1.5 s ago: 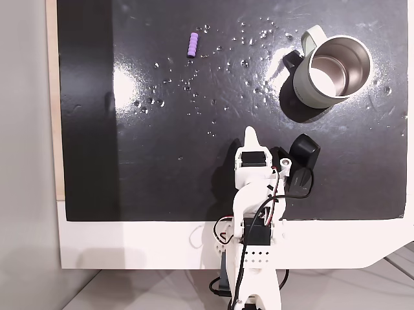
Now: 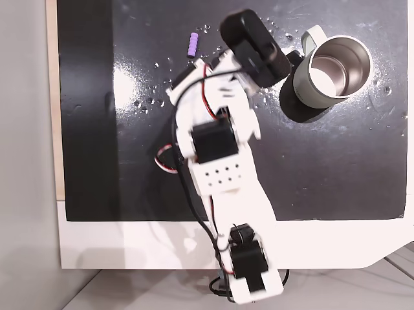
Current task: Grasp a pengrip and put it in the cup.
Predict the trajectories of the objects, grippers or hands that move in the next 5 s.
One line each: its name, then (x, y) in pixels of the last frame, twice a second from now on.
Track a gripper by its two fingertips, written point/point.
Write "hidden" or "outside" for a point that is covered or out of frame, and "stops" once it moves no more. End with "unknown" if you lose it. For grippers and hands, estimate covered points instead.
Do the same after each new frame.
purple pen grip: (193, 45) hidden hidden hidden hidden hidden hidden hidden (314, 32) hidden hidden
gripper: (197, 76)/(197, 76) (193, 55)/(193, 55) (201, 32)/(200, 32) (199, 42)/(182, 37) (197, 45)/(181, 41) (198, 46)/(194, 45) (199, 47)/(199, 47) (211, 32)/(211, 32) (299, 33)/(299, 33) (365, 65)/(365, 65) (362, 63)/(362, 62)

